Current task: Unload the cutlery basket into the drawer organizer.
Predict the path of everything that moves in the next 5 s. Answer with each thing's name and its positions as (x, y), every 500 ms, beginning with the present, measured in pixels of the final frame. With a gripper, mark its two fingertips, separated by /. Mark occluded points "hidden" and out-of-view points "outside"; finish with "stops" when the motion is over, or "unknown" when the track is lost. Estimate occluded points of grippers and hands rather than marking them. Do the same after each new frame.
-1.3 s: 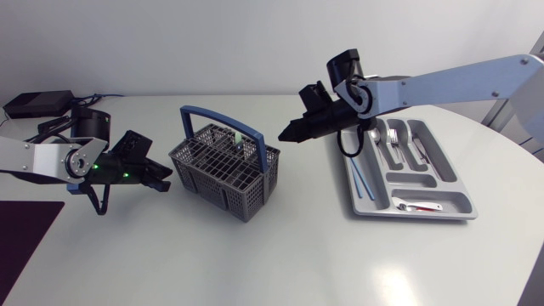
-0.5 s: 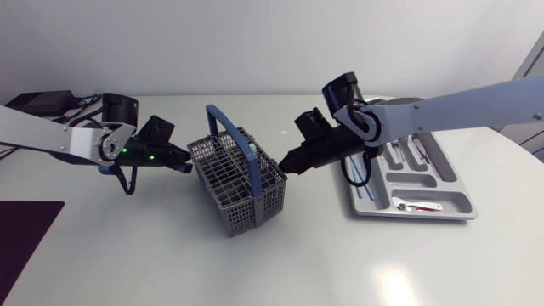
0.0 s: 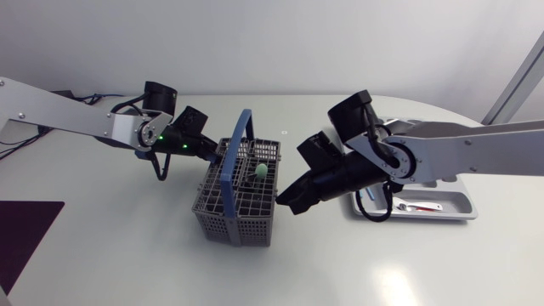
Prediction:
gray cutlery basket with blue handle: (239, 188) (242, 188) (245, 189) (247, 190) (245, 185) (245, 183) (246, 182) (248, 180) (250, 178) (253, 176) (256, 174)
metal spoon: (247, 181) (250, 182) (252, 182) (254, 183) (249, 181) (244, 179) (244, 178) (243, 176) (244, 173) (246, 171) (249, 170)
robot's left gripper: (221, 152)/(227, 156) (203, 150)/(209, 154) (183, 204)/(186, 213) (208, 238)/(209, 251) (208, 223)/(210, 232) (197, 202)/(201, 210) (191, 194)/(195, 202) (198, 184)/(202, 191) (206, 161)/(210, 167) (210, 159)/(215, 164) (207, 169)/(211, 175)
robot's right gripper: (276, 202)/(276, 202) (302, 164)/(302, 164) (297, 144)/(297, 144) (288, 141)/(288, 141) (285, 144)/(285, 144) (293, 160)/(293, 160) (304, 151)/(304, 151) (298, 163)/(298, 163) (302, 181)/(302, 181) (304, 180)/(304, 180) (310, 167)/(313, 166)

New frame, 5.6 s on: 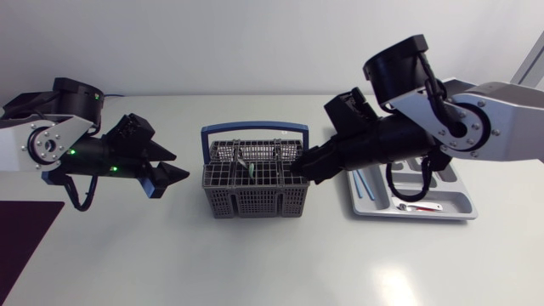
mint green spoon: (252, 178) (252, 178) hidden hidden hidden hidden hidden (254, 173) (265, 159) (309, 122) (394, 154)
robot's left gripper: (177, 163)/(193, 185) (172, 170)/(188, 196) (171, 171)/(188, 198) (171, 171)/(188, 198) (171, 171)/(188, 198) (171, 171)/(188, 198) (172, 171)/(188, 198) (172, 169)/(189, 197) (173, 170)/(189, 199) (175, 172)/(191, 202) (179, 174)/(195, 204)
robot's right gripper: (289, 171)/(306, 163) (252, 172)/(271, 165) (243, 177)/(263, 171) (243, 168)/(259, 164) (243, 171)/(255, 167) (248, 169)/(253, 168) (250, 165)/(251, 165) (248, 155)/(248, 155) (256, 158)/(257, 158) (310, 114)/(310, 114) (430, 140)/(430, 140)

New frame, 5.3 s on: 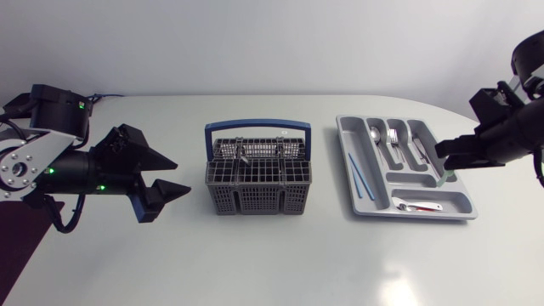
mint green spoon: (445, 173) (439, 185) (433, 197) (428, 207) stops
robot's left gripper: (179, 172)/(194, 203) (173, 170)/(190, 201) (170, 168)/(186, 199) (180, 166)/(195, 204) (215, 149)/(217, 202) (240, 163)/(225, 204) (249, 152)/(232, 181) (249, 159)/(238, 176) (248, 165)/(242, 175) (243, 168)/(241, 173) (240, 164)/(237, 169)
robot's right gripper: (444, 169)/(444, 169) (450, 185)/(450, 185) (408, 191)/(413, 190) (405, 188)/(423, 188) (387, 173)/(418, 167) (369, 174)/(399, 162) (362, 174)/(392, 158) (359, 172)/(390, 156) (360, 171)/(391, 155) (362, 174)/(393, 156) (358, 179)/(390, 159)

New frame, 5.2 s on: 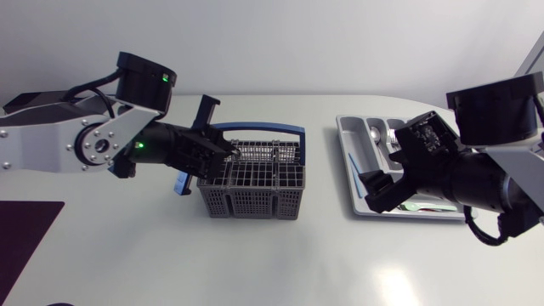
metal spoon: (247, 165) (253, 152) (258, 139) (268, 132) (301, 148) (312, 157) (313, 159) (314, 160) (314, 166) (382, 188) (416, 200)
robot's left gripper: (235, 155)/(233, 160) (222, 135)/(220, 141) (208, 143)/(207, 149) (253, 119)/(255, 125) (276, 138)/(279, 141) (284, 147)/(287, 151) (284, 148)/(287, 151) (286, 147)/(289, 150) (281, 131)/(300, 150) (227, 93)/(254, 116) (202, 140)/(224, 168)
robot's right gripper: (358, 180)/(390, 159) (359, 182)/(393, 159) (347, 190)/(382, 161) (320, 177)/(355, 141) (292, 180)/(316, 146) (290, 164)/(307, 140) (298, 155)/(305, 145) (301, 151)/(302, 151) (303, 160)/(303, 160) (366, 187)/(366, 186) (405, 202)/(405, 202)

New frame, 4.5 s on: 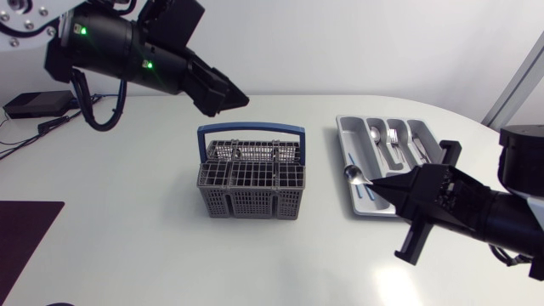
metal spoon: (382, 188) (416, 200) (423, 202) stops
robot's left gripper: (227, 93)/(254, 116) (202, 140)/(224, 168) (193, 153)/(212, 183) (186, 154)/(206, 184) (188, 155)/(206, 179) (207, 178)/(211, 183) (210, 176)/(213, 179) (207, 178)/(210, 181) (207, 178)/(209, 181) (194, 167)/(198, 172) (153, 140)/(172, 155)
robot's right gripper: (366, 187)/(366, 186) (405, 202)/(405, 202) (421, 197)/(421, 197) (414, 206)/(416, 181) (324, 171)/(333, 145) (287, 185)/(288, 183) (289, 179)/(289, 179) (288, 175)/(288, 175) (285, 177)/(285, 177) (297, 153)/(297, 153) (371, 141)/(374, 138)

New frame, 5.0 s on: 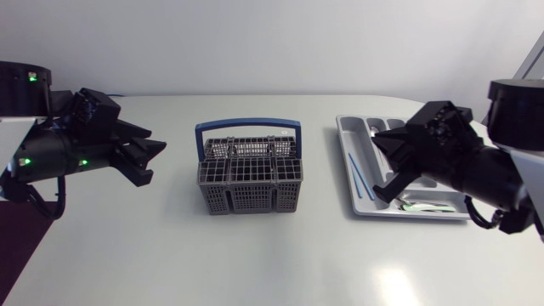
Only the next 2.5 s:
robot's left gripper: (153, 140)/(172, 155) (103, 138)/(141, 159) (81, 149)/(124, 165) (72, 157)/(118, 171) (69, 172)/(117, 182) (70, 186)/(117, 191)
robot's right gripper: (371, 141)/(374, 138) (414, 155)/(460, 131) (460, 161)/(523, 147) (467, 174)/(533, 164) (453, 180)/(513, 175) (434, 187)/(485, 186)

